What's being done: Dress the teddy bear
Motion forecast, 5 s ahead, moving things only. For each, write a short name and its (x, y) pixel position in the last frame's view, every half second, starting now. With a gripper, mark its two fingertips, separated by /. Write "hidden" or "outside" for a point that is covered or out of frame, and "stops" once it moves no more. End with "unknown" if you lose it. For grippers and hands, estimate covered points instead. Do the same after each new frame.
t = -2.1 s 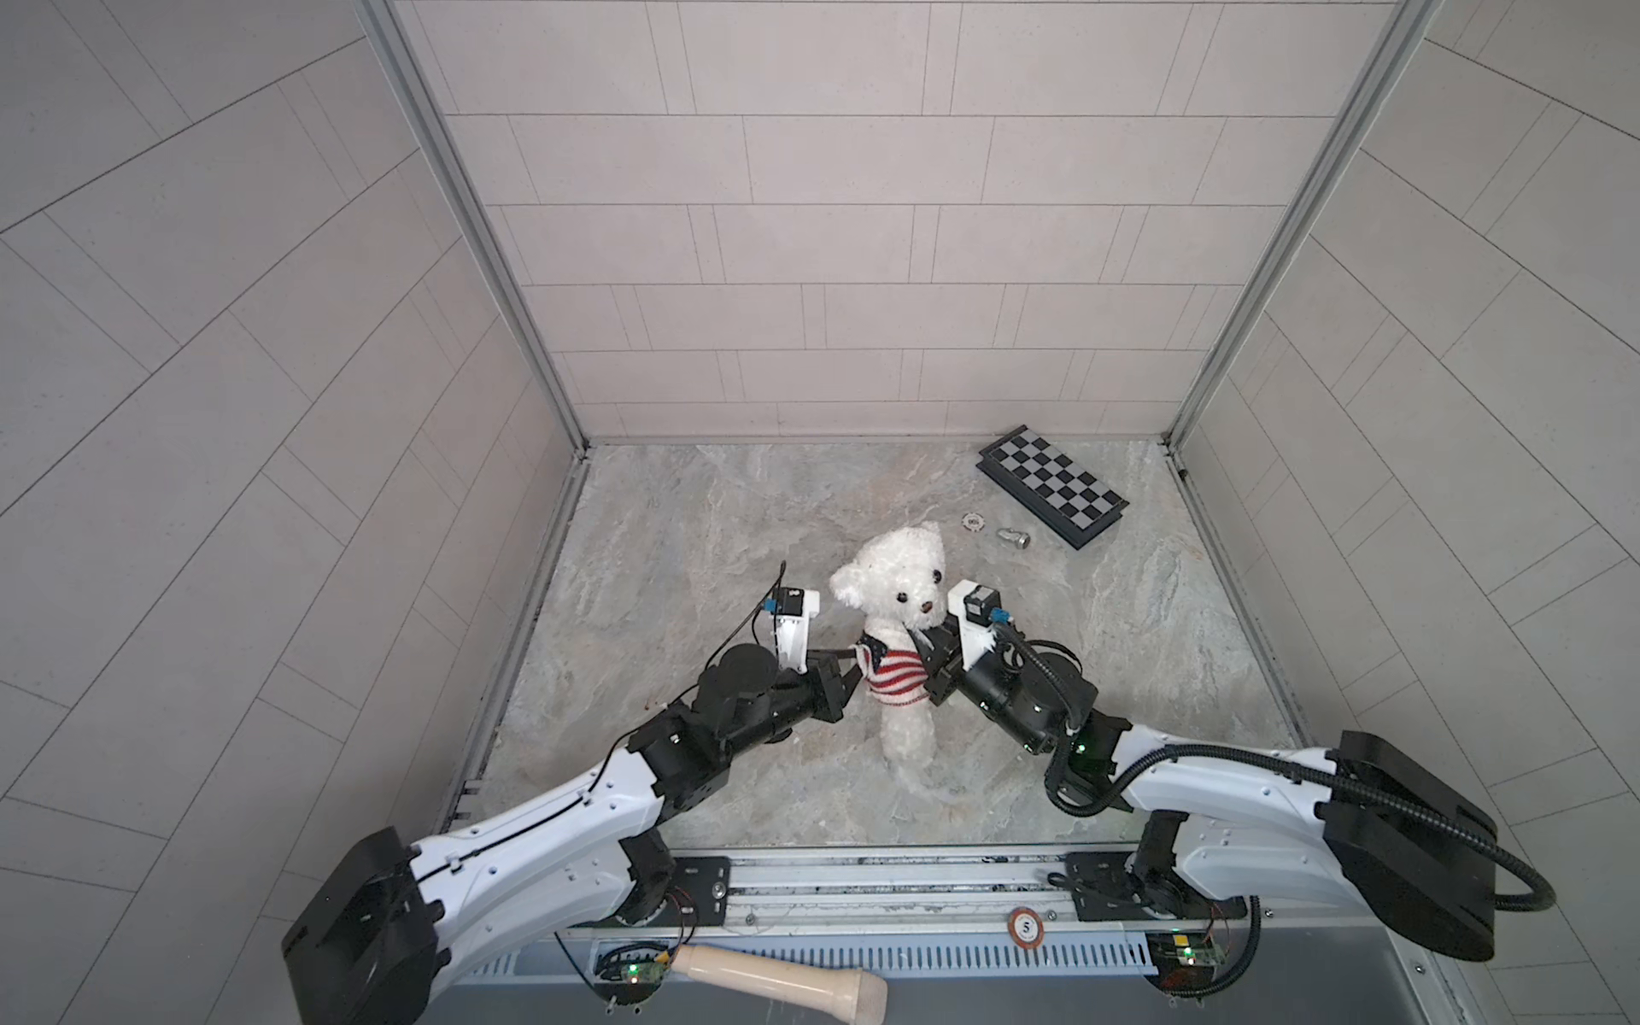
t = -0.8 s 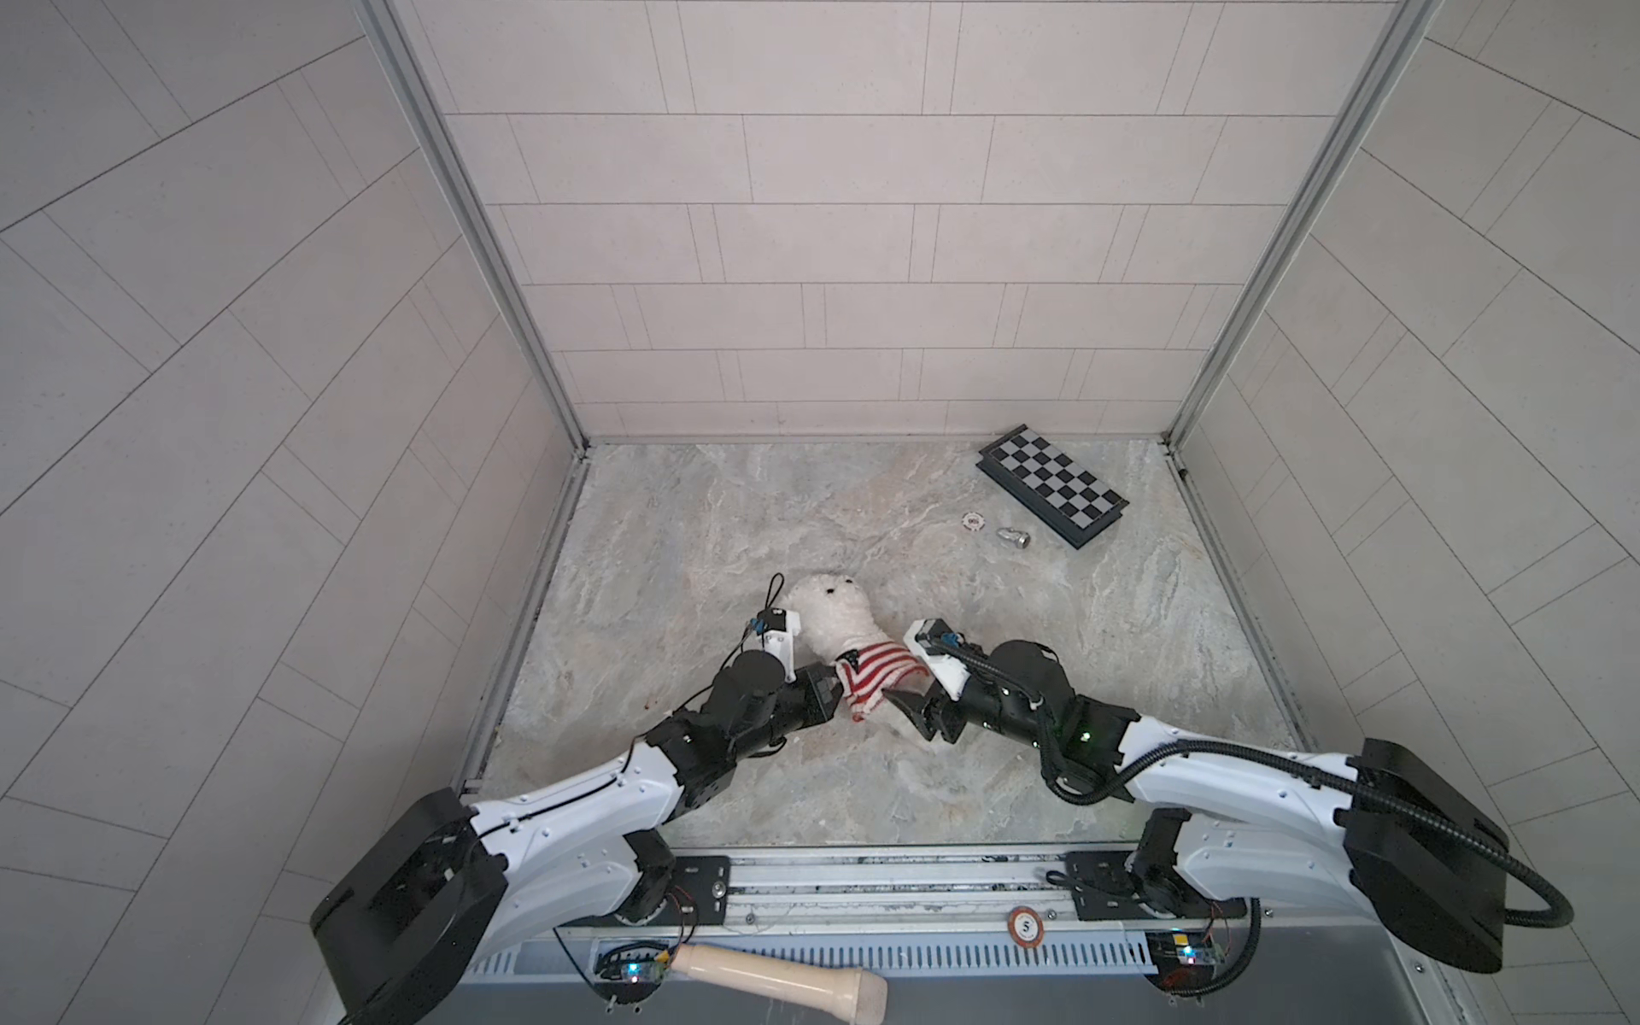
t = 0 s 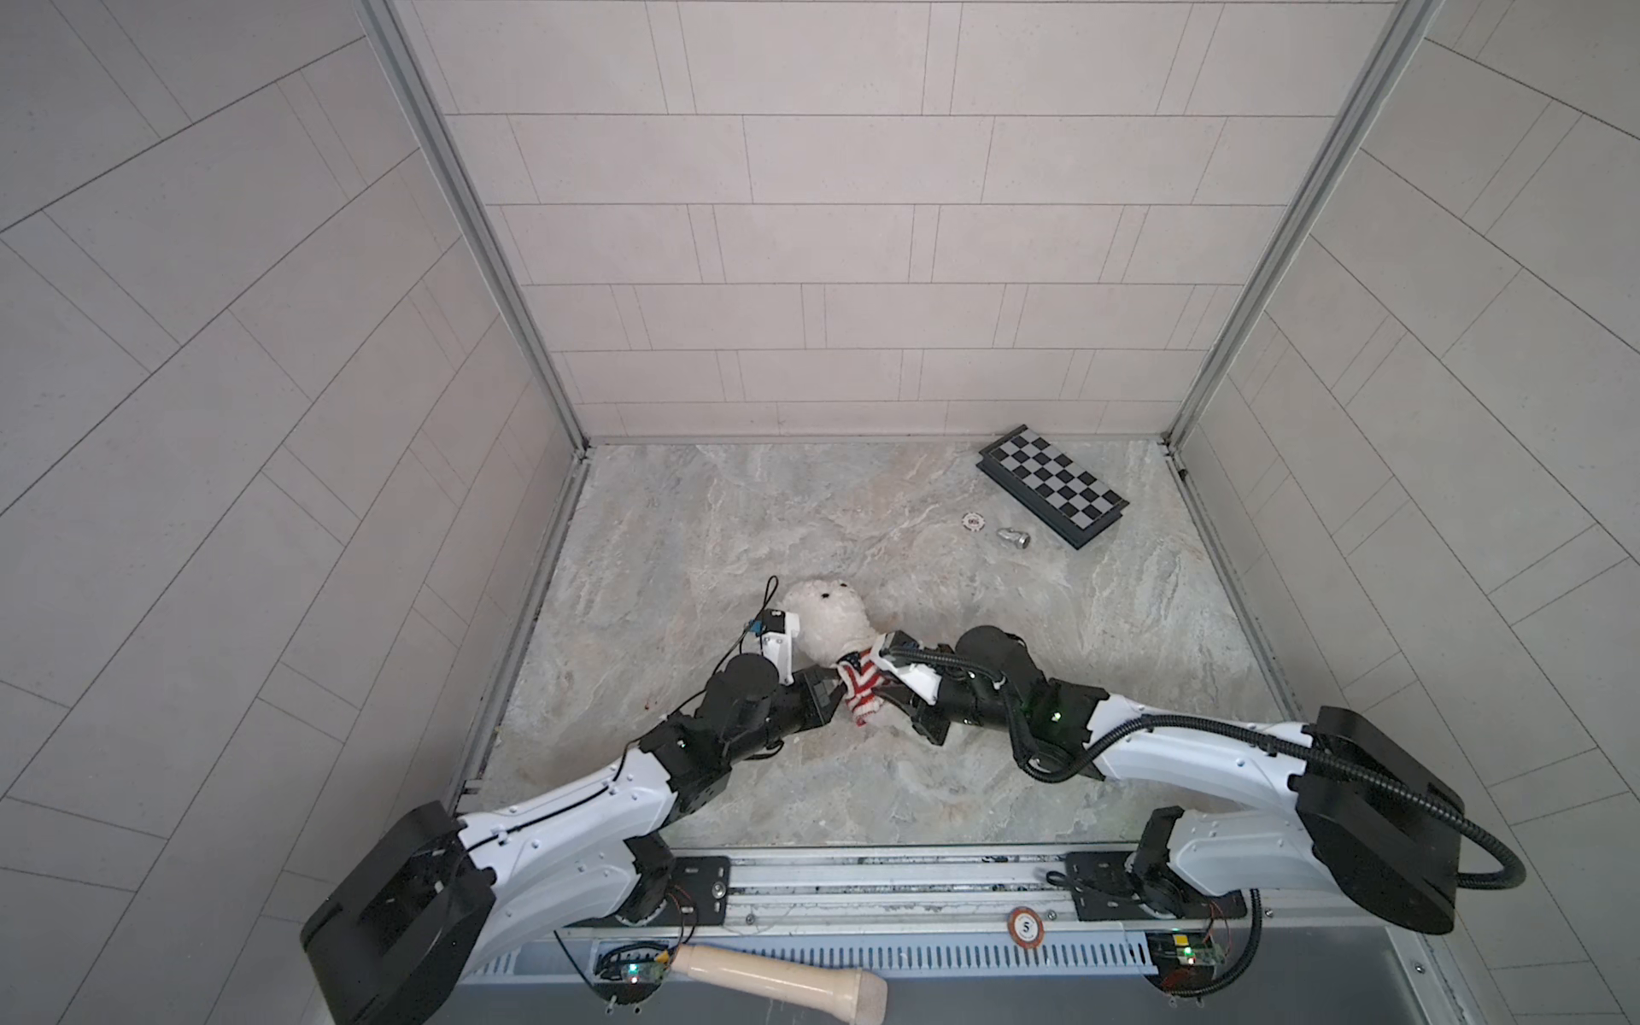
white teddy bear: (858, 653) (856, 662) (854, 672) (861, 674) (866, 678) (867, 683) stops
left gripper: (848, 692)/(843, 682) (848, 685)/(843, 677) (850, 694)/(845, 687) (857, 703)/(852, 696) (861, 714)/(856, 706) (869, 734)/(863, 723) (880, 736)/(872, 725) (866, 730)/(858, 720) (853, 732)/(846, 724) (838, 739)/(833, 729) (825, 726)/(820, 718)
right gripper: (874, 687)/(884, 679) (893, 670)/(901, 673) (899, 658)/(907, 667) (903, 667)/(910, 674) (895, 683)/(904, 685) (885, 695)/(896, 688) (884, 701)/(894, 689) (892, 694)/(902, 687) (909, 673)/(917, 668) (894, 663)/(906, 660) (881, 694)/(892, 687)

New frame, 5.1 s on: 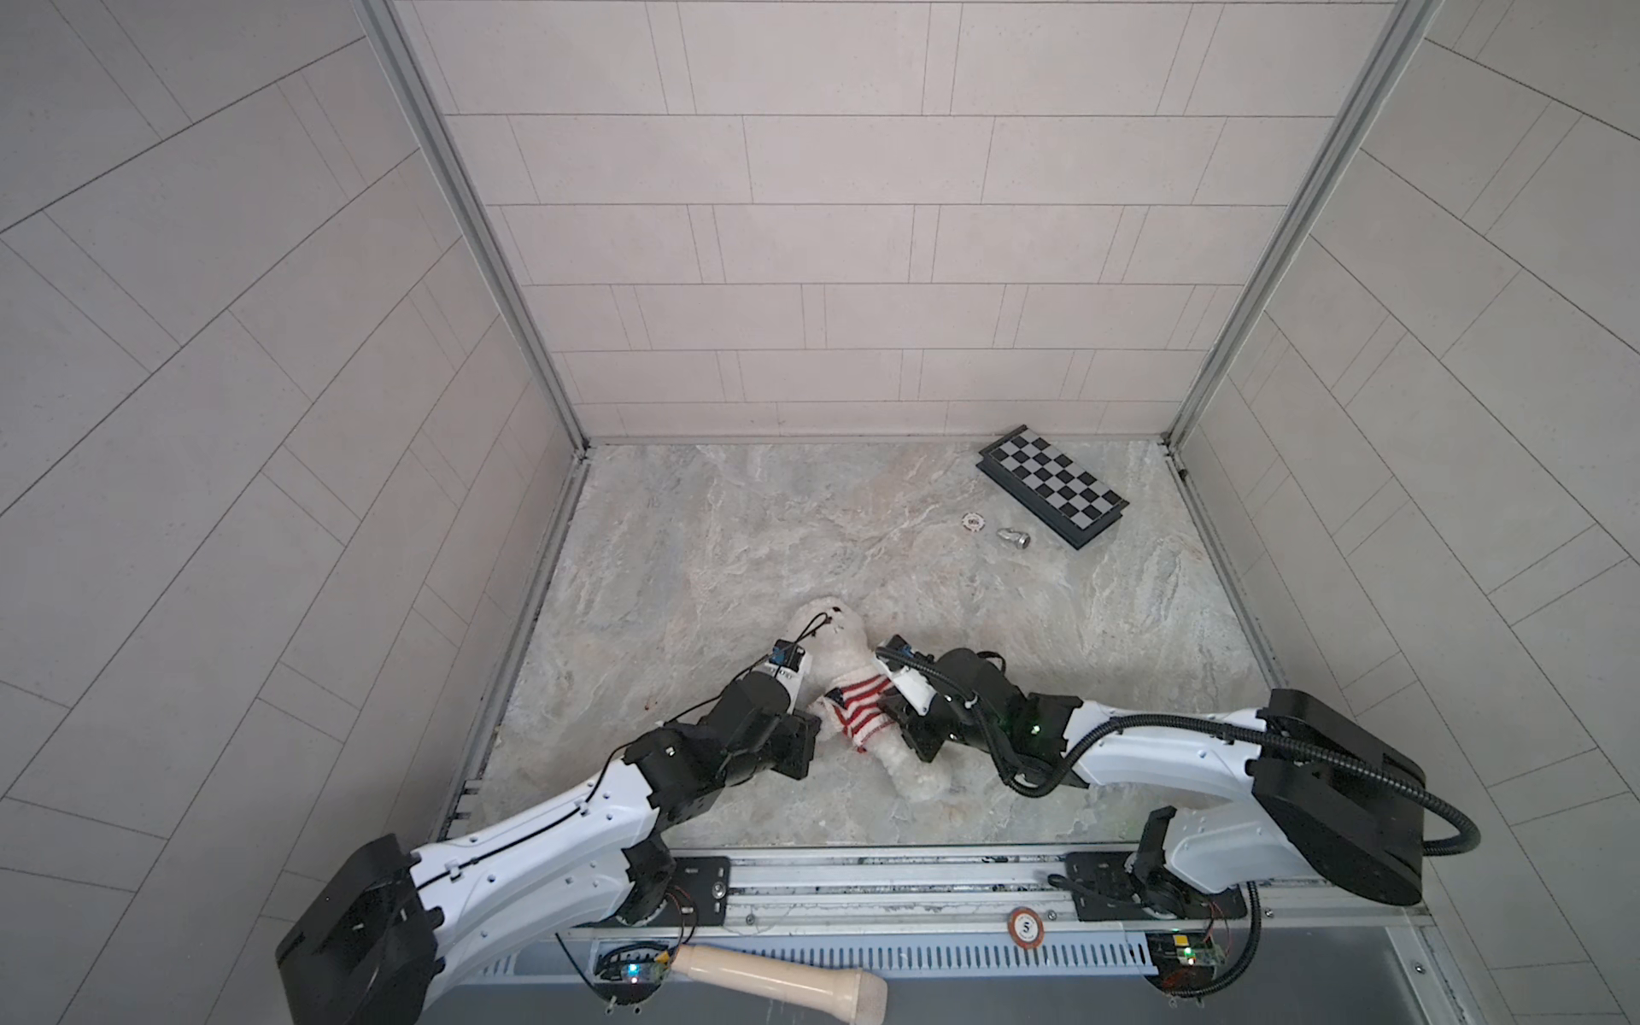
white teddy bear: (864, 694) (859, 687) (865, 672) (846, 669) (847, 673) (842, 668) stops
red and white striped sweater: (861, 707) (858, 701) (867, 681) (852, 674) (858, 678) (853, 675) (849, 674) stops
left gripper: (823, 723)/(817, 715) (811, 713)/(805, 702) (812, 693)/(807, 681) (829, 653)/(824, 642) (855, 666)/(850, 653) (843, 669)/(837, 657) (833, 669)/(830, 657) stops
right gripper: (879, 702)/(889, 694) (888, 698)/(898, 690) (912, 684)/(923, 674) (889, 684)/(901, 671) (910, 680)/(921, 673) (895, 675)/(905, 670) (889, 675)/(898, 669) (884, 675)/(893, 667) (873, 680)/(883, 671) (864, 684)/(874, 673) (857, 682)/(870, 672)

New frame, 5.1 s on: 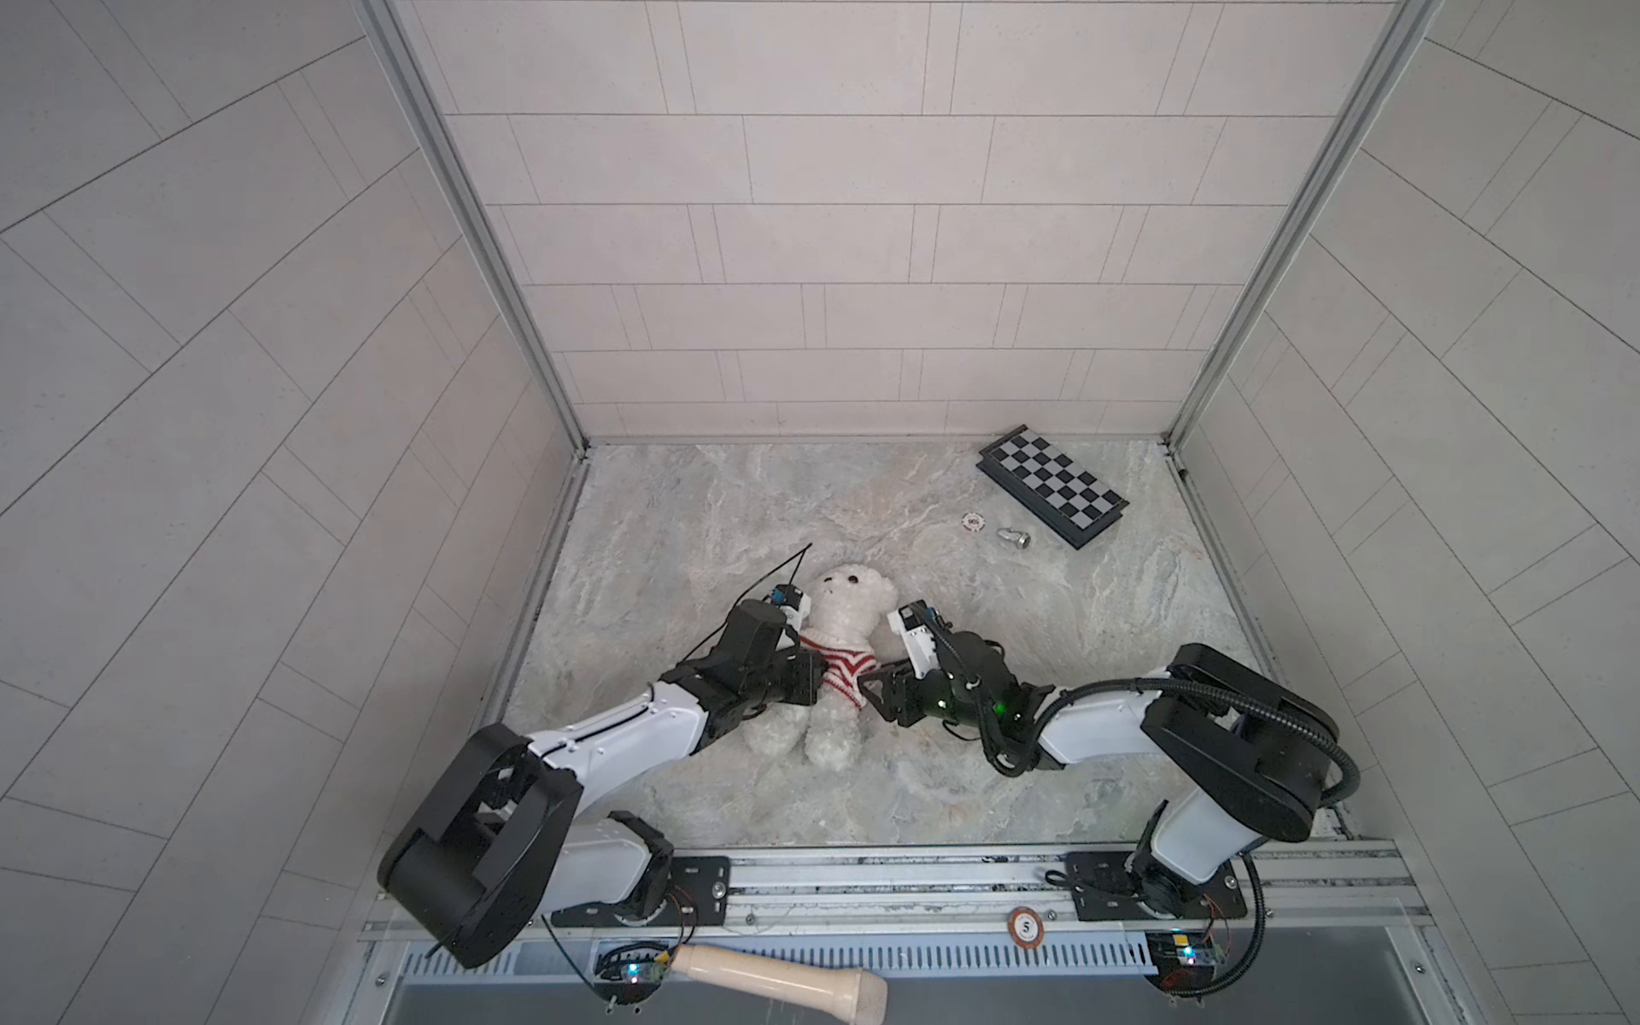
left gripper: (828, 669)/(825, 659) (830, 669)/(825, 659) (828, 669)/(823, 659) (817, 669)/(812, 659) (851, 690)/(846, 680) (861, 676)/(856, 669) (846, 666)/(843, 656) stops
right gripper: (856, 682)/(869, 671) (864, 679)/(875, 671) (874, 681)/(885, 673) (884, 692)/(894, 684) (884, 697)/(894, 689) (856, 694)/(866, 687) (869, 697)/(879, 689) (876, 715)/(892, 694) (869, 692)/(881, 684) (862, 693)/(874, 685) (855, 694)/(866, 686)

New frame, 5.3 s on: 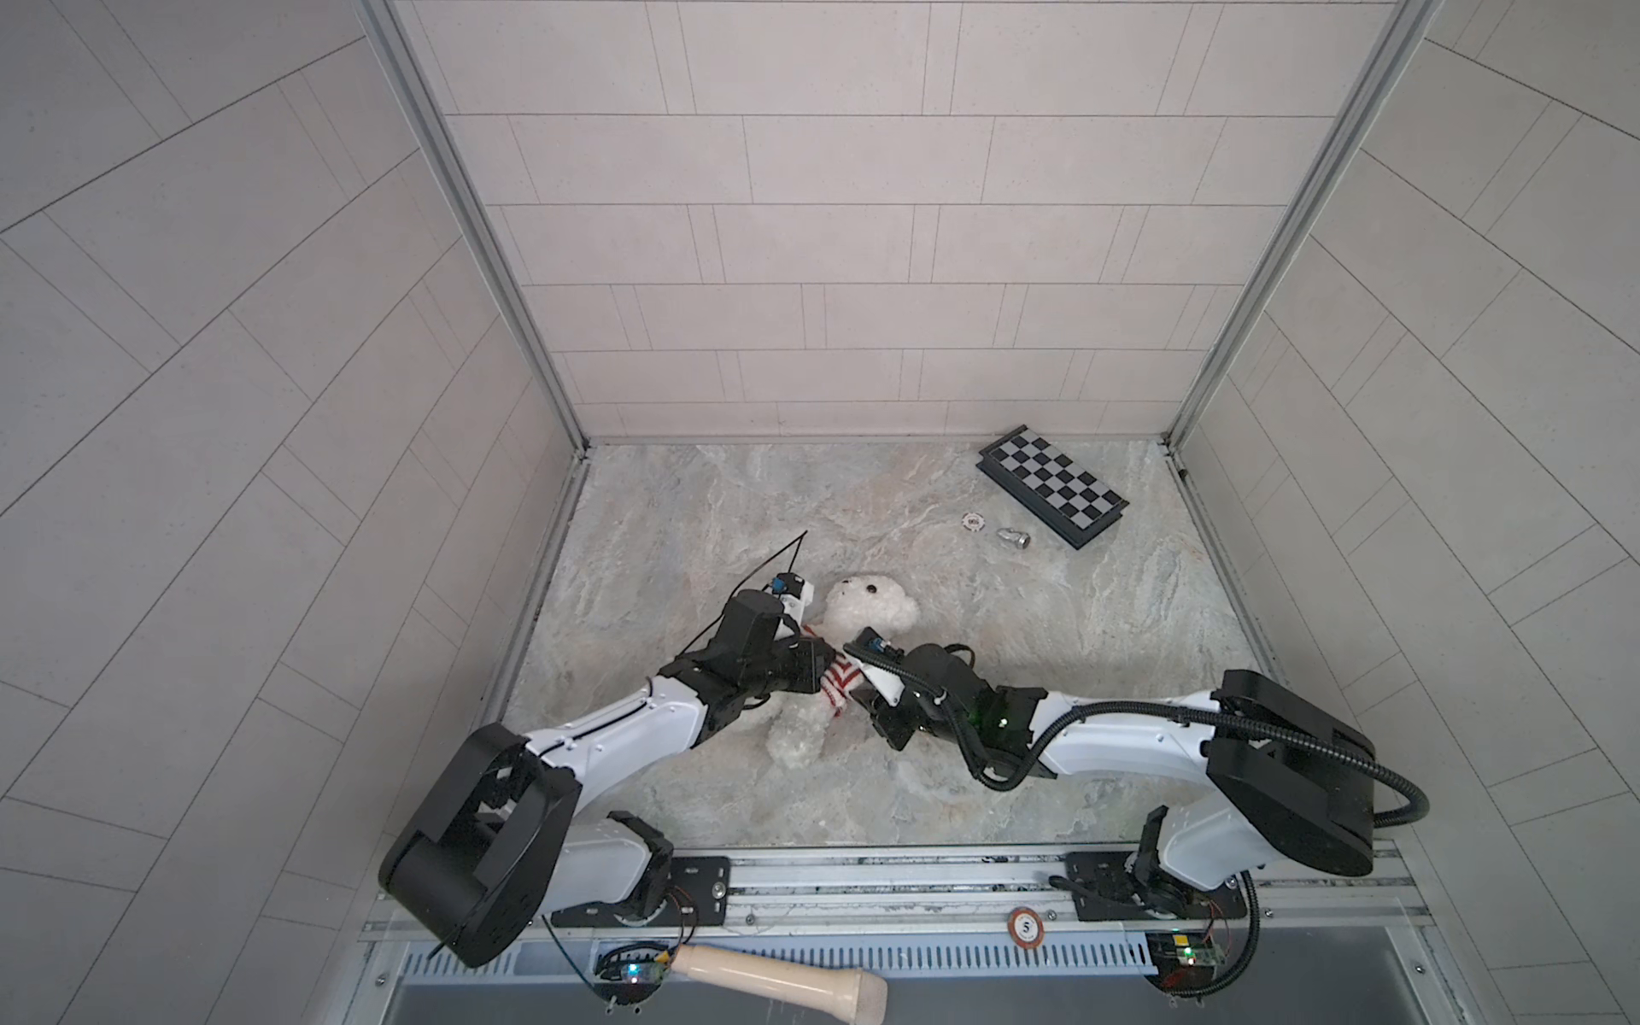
white teddy bear: (833, 666) (830, 669) (836, 676) (842, 684) (850, 686) stops
red and white striped sweater: (835, 671) (840, 669) (842, 676) (852, 688) (863, 692) stops
left gripper: (838, 659)/(833, 648) (838, 656)/(833, 646) (821, 656)/(816, 648) (852, 676)/(847, 666) (872, 683)/(868, 673) stops
right gripper: (851, 694)/(861, 687) (879, 682)/(889, 676) (883, 693)/(893, 686) (886, 704)/(896, 696) (900, 713)/(912, 704) (912, 723)/(925, 710) (897, 720)/(912, 702) (890, 715)/(906, 700) (892, 705)/(905, 697) (915, 702)/(925, 694) (907, 711)/(919, 701)

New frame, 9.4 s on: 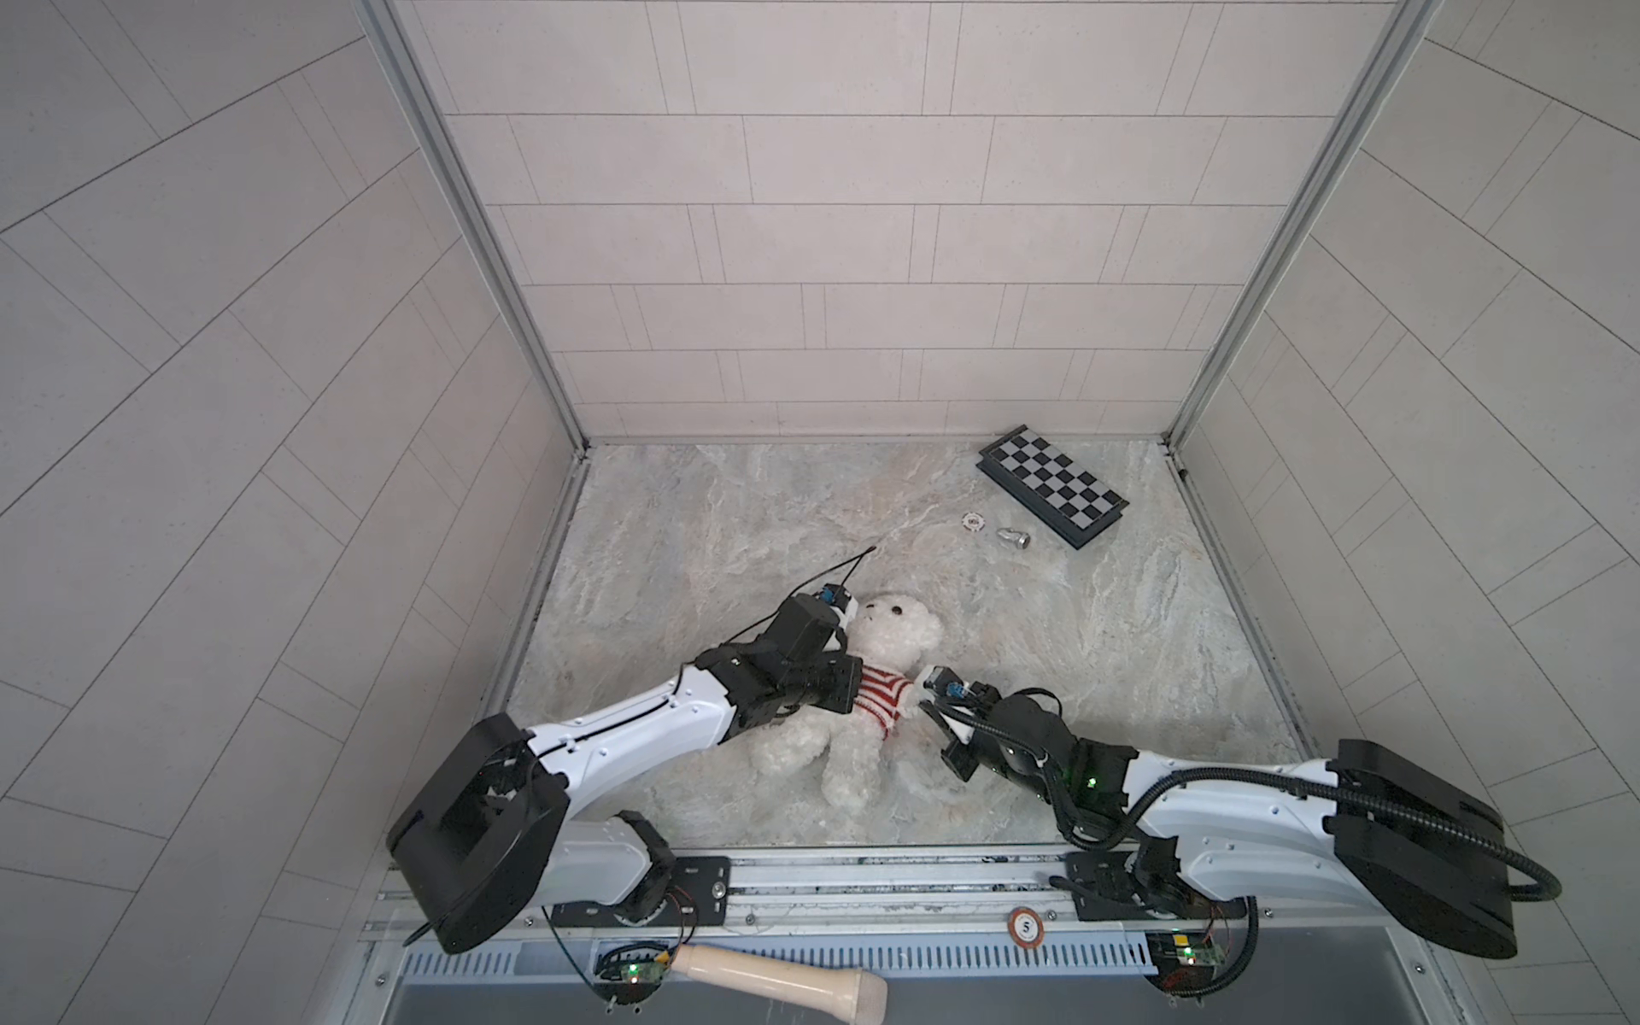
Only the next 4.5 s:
left gripper: (866, 674)/(861, 664) (851, 671)/(846, 661) (887, 671)/(881, 659) (874, 660)/(870, 647) (860, 652)/(857, 639) (874, 676)/(870, 663) (883, 692)/(878, 679) stops

